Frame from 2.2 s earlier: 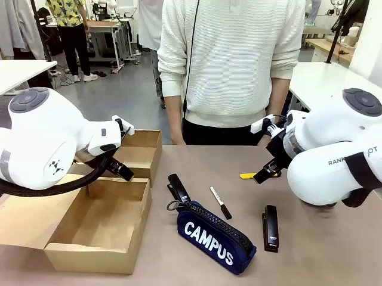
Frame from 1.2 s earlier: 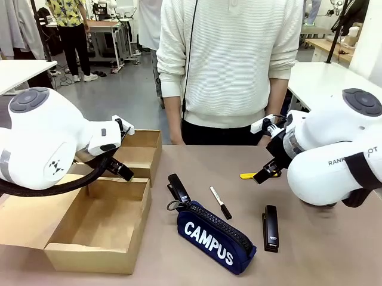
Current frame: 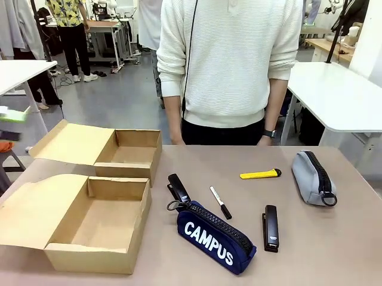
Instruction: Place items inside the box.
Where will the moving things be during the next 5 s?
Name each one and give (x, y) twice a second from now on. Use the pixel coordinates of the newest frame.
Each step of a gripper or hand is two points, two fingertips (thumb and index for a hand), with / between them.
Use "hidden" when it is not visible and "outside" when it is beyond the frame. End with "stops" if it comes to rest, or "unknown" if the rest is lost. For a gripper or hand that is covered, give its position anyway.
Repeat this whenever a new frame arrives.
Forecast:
gray pencil case: (314, 178) (314, 178) (314, 178) (314, 178) (314, 177) (301, 166) (244, 123) (190, 110) (136, 127) (124, 146) (124, 150)
hand on the left: (184, 147)/(179, 156) (184, 147)/(179, 156) (183, 147)/(178, 155) (182, 146)/(178, 155) (183, 145)/(178, 154) (192, 138)/(188, 146) (210, 109)/(209, 117) (179, 98)/(174, 107) (134, 112)/(114, 115) (128, 133)/(101, 124) (132, 140)/(106, 137)
hand on the right: (256, 147)/(261, 155) (256, 147)/(261, 155) (251, 145)/(257, 153) (277, 155)/(290, 163) (308, 169)/(327, 177) (298, 162)/(314, 170) (233, 114)/(245, 118) (214, 100)/(219, 110) (237, 125)/(240, 135) (251, 145)/(256, 153) (250, 146)/(255, 154)
robot's left gripper: (20, 121)/(19, 137) outside outside outside stops
robot's right gripper: outside outside outside outside outside outside outside outside (322, 191)/(300, 189) (308, 203)/(284, 205) (284, 221)/(255, 223)

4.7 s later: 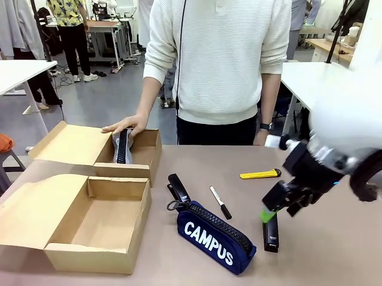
black stapler: (270, 229) (270, 229) (270, 229) (270, 229) (273, 229) (275, 226) (284, 217) (259, 216) (220, 215) (164, 235) (127, 235)
hand on the left: (131, 137)/(103, 132) (133, 141)/(109, 141) (157, 119)/(134, 121) (160, 142)/(153, 149) (167, 143)/(159, 151) (167, 143)/(159, 151) (174, 145)/(167, 152) (214, 145)/(209, 152) (252, 168)/(259, 173) outside outside
hand on the right: (253, 146)/(258, 154) (248, 146)/(253, 154) (244, 146)/(249, 154) (239, 145)/(245, 153) (242, 145)/(248, 154) (243, 145)/(248, 154) (243, 145)/(249, 154) outside outside outside (252, 146)/(257, 154)
robot's right gripper: (289, 214)/(263, 217) (285, 220)/(255, 221) (283, 225)/(252, 223) (276, 229)/(264, 228) (273, 229)/(267, 229) (276, 225)/(264, 225) (290, 206)/(276, 207) (271, 209)/(258, 209) (211, 212)/(196, 212) (172, 225)/(155, 221) (127, 226)/(110, 223)

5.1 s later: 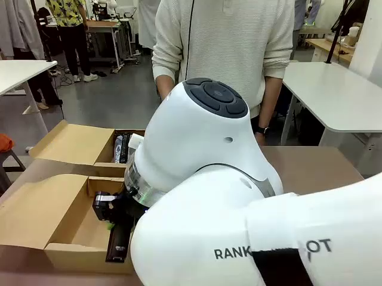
black stapler: (121, 234) (121, 231) (118, 227) (115, 224) (112, 220) (113, 231) stops
hand on the left: outside (149, 147)/(141, 150) (161, 145)/(153, 150) (173, 143)/(165, 149) (185, 141)/(177, 149) (165, 143)/(159, 151) (161, 145)/(154, 152) (164, 146)/(157, 153) (161, 145)/(154, 152) (191, 139)/(186, 145) (221, 161)/(215, 176)
hand on the right: (252, 146)/(257, 154) (252, 146)/(258, 154) outside outside outside outside (237, 146)/(242, 154) outside outside (251, 147)/(256, 155) (252, 147)/(258, 155)
robot's right gripper: (127, 228)/(110, 225) (126, 223)/(109, 220) (124, 200)/(108, 197) (127, 212)/(113, 209) (129, 214)/(95, 205) (129, 212)/(97, 204) (140, 201)/(104, 192) (187, 191)/(153, 178) (203, 186)/(171, 171) (263, 156)/(248, 128) (344, 166)/(354, 130)

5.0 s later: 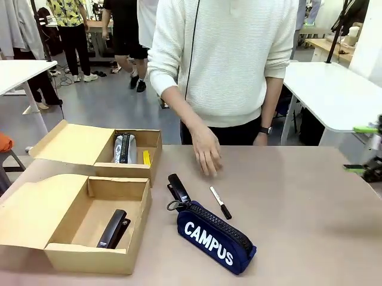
white marker with black cap: (221, 203) (221, 203) (220, 202) (171, 157) (147, 147) (138, 160) stops
hand on the left: (221, 161)/(215, 176) (228, 191)/(230, 209) (224, 194)/(229, 209) (175, 154)/(170, 164) (156, 138)/(146, 145) (158, 137)/(146, 144) (186, 136)/(178, 142) (161, 144)/(154, 151) (161, 145)/(155, 152) (162, 147)/(155, 153) (174, 142)/(167, 150)
hand on the right: (252, 147)/(258, 155) (255, 145)/(260, 153) (256, 145)/(261, 153) (253, 147)/(259, 155) (248, 147)/(254, 156) (242, 147)/(247, 155) outside outside outside outside outside
robot's right gripper: (344, 166)/(354, 130) (348, 172)/(358, 136) (347, 170)/(358, 135) (347, 171)/(358, 135) (272, 195)/(257, 173) (223, 225)/(197, 225) (230, 199)/(207, 216) (232, 223)/(210, 242) (222, 231)/(207, 244) (217, 238)/(210, 243) (217, 239)/(214, 241)

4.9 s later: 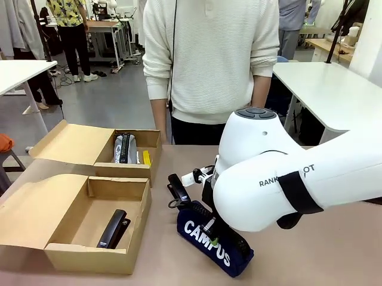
black stapler: (179, 192) (179, 192) (179, 192) (181, 189) (165, 140) (147, 142) hidden hidden hidden hidden hidden
navy CAMPUS pencil case: (214, 238) (235, 236) (254, 223) (249, 193) (289, 164) (268, 176) (139, 203) (114, 205) (104, 203) (87, 214) (84, 217)
hand on the left: (168, 144)/(161, 152) (196, 132)/(192, 140) (194, 170)/(190, 182) (191, 183)/(188, 200) (173, 139)/(159, 150) (153, 142)/(142, 147) (150, 147)/(141, 150) (160, 135)/(151, 140) outside outside (161, 145)/(154, 152)
robot's right gripper: (217, 238)/(212, 242) (233, 238)/(231, 239) (252, 218)/(250, 217) (239, 194)/(237, 192) (286, 158)/(284, 156) (271, 174)/(269, 173) (131, 202)/(129, 201) (144, 196)/(141, 195) (96, 198)/(93, 197) (90, 210)/(87, 209) (82, 212)/(80, 211)

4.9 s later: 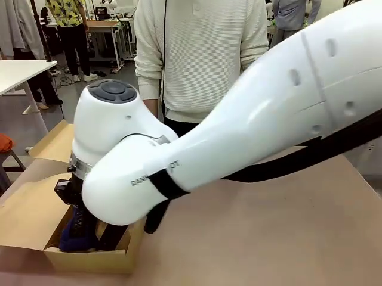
cardboard box with hinged lid: (103, 151) (103, 151) (103, 151) (103, 151) (103, 151) (103, 151) (106, 146) (119, 144) (127, 149) (128, 153) (128, 154)
hand on the left: (159, 144)/(153, 151) (166, 146)/(159, 153) (164, 146)/(158, 153) outside (165, 142)/(161, 148) (143, 122)/(133, 128) (111, 105)/(105, 114) (116, 102)/(107, 107) (145, 115)/(131, 114) (158, 127)/(149, 130) (161, 128)/(152, 134)
hand on the right: outside outside outside outside (196, 123)/(199, 133) (129, 129)/(125, 144) (72, 133)/(67, 156) (94, 117)/(81, 137) (131, 127)/(122, 140) (148, 146)/(144, 155) (153, 149)/(156, 159)
robot's right gripper: (84, 212)/(81, 211) (96, 214)/(69, 209) (100, 215)/(65, 206) (104, 210)/(67, 201) (183, 201)/(137, 201) (238, 207)/(193, 210) (292, 171)/(258, 151) (340, 161)/(325, 121) (335, 164)/(315, 126) (338, 164)/(319, 126) (338, 164)/(319, 126)

